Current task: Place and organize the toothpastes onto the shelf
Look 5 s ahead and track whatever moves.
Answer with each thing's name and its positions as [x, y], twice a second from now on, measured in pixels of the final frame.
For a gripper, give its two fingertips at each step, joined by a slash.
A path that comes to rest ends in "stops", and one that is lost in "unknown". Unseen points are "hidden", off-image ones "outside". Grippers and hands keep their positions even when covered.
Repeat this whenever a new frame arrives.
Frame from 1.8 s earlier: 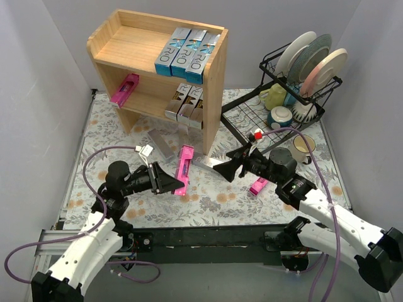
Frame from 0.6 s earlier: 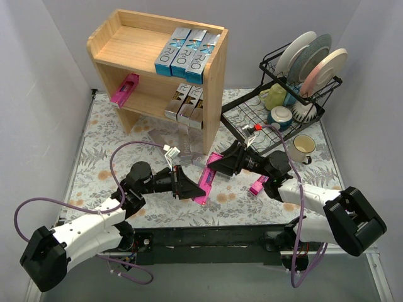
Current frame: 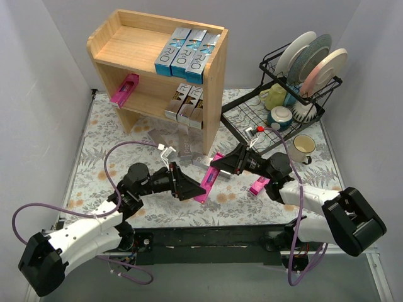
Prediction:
pink toothpaste box: [210, 178] [216, 173] [222, 168] [224, 167] [223, 166] [215, 165] [189, 161] [160, 161] [140, 123] [132, 103] [133, 101]
robot's left gripper: [201, 185]/[206, 190] [190, 172]/[204, 181] [197, 168]/[215, 183] [202, 166]/[220, 183] [207, 169]/[218, 179] [204, 171]/[211, 176] [176, 167]/[185, 169] [153, 164]/[162, 165] [133, 130]/[143, 130] [125, 108]/[134, 108] [126, 100]/[136, 100]
robot's right gripper: [211, 161]/[211, 160] [221, 155]/[223, 157] [229, 153]/[230, 156] [229, 152]/[231, 155] [229, 151]/[231, 155] [230, 149]/[232, 158] [240, 150]/[250, 157] [249, 146]/[264, 151] [249, 148]/[265, 151] [248, 150]/[264, 151] [247, 151]/[264, 151]

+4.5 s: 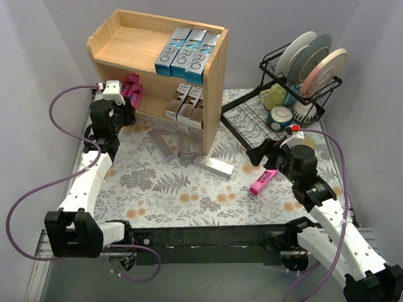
pink toothpaste box: [132, 103] [133, 101] [134, 99] [135, 98] [135, 98] [135, 98] [135, 97] stops
robot's left gripper: [125, 108]/[134, 108] [126, 100]/[136, 100] [113, 94]/[136, 92] [110, 113]/[126, 98] [118, 124]/[123, 105] [126, 117]/[128, 103] [128, 115]/[129, 107] [127, 112]/[127, 106] [122, 111]/[121, 105] [121, 110]/[121, 104] [115, 117]/[116, 98]

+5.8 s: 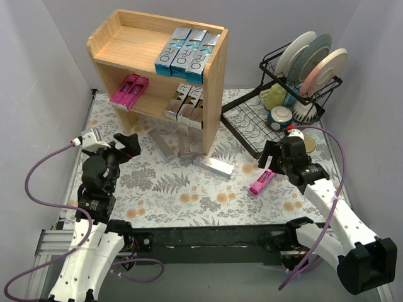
pink toothpaste box: [264, 180] [264, 180] [263, 181] [261, 183] [255, 182] [237, 176] [222, 182] [217, 190] [216, 191] [213, 190] [202, 181]
robot's left gripper: [114, 141]/[136, 133] [123, 148]/[146, 144] [124, 148]/[146, 146] [124, 148]/[146, 146] [137, 148]/[159, 151] [169, 156]/[183, 173] [189, 163]/[194, 187] [202, 175]/[200, 200] [203, 183]/[202, 199] [203, 186]/[202, 195] [191, 180]/[193, 189]
robot's right gripper: [260, 161]/[280, 165] [257, 174]/[275, 183] [249, 183]/[266, 190] [254, 185]/[264, 188] [257, 194]/[262, 193] [239, 184]/[243, 182] [229, 193]/[231, 189] [225, 196]/[226, 191] [225, 197]/[225, 191] [223, 199]/[224, 192] [224, 195]/[228, 174]

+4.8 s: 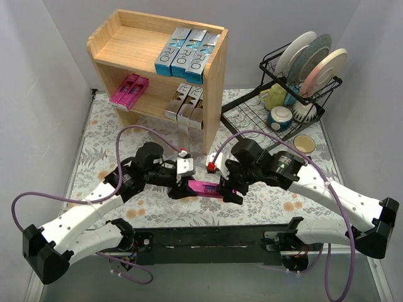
pink toothpaste box: [210, 189] [185, 163] [152, 129] [149, 104] [146, 95] [150, 96] [149, 99] [147, 99] [144, 97] stops
robot's left gripper: [197, 185]/[198, 194] [171, 165]/[177, 173] [142, 138]/[151, 142] [131, 111]/[140, 113] [140, 104]/[148, 106] [141, 103]/[149, 105] [137, 103]/[150, 106] [138, 103]/[147, 105] [136, 100]/[145, 102] [132, 97]/[144, 99] [122, 95]/[146, 97]
robot's right gripper: [223, 201]/[226, 182] [223, 185]/[231, 163] [224, 180]/[236, 159] [227, 180]/[239, 159] stops

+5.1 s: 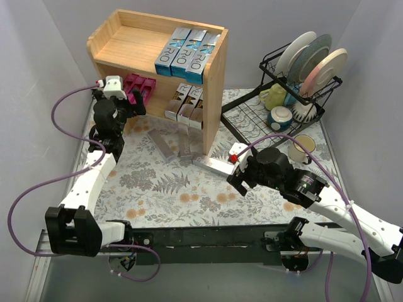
robot's left gripper: [117, 97]/[141, 96] [119, 117]/[138, 106] [127, 118]/[138, 106] [130, 117]/[137, 106] [132, 118]/[134, 106] [135, 113]/[135, 104] [133, 112]/[133, 106] [132, 113]/[132, 105] [128, 119]/[128, 102] [108, 131]/[119, 113] [128, 159]/[142, 144]

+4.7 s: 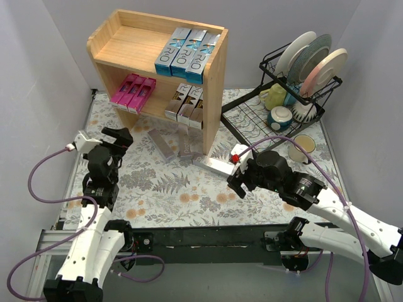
silver toothpaste box: [161, 145] [161, 145] hidden hidden hidden [180, 161] [188, 162] [191, 161] stops
robot's left gripper: [112, 144]/[126, 128] [144, 163]/[161, 150] [151, 160]/[168, 147] [158, 158]/[170, 149] [155, 161]/[162, 155] [169, 170]/[174, 166] [178, 176]/[181, 171] [181, 174]/[183, 169] stops
robot's right gripper: [228, 184]/[240, 166] [224, 185]/[236, 167] [226, 185]/[238, 167] [226, 185]/[239, 168] [222, 186]/[234, 169] [205, 182]/[216, 167] [205, 167]/[215, 162] [201, 159]/[206, 160] [196, 158]/[200, 164] [198, 160]/[202, 167] [199, 157]/[202, 163]

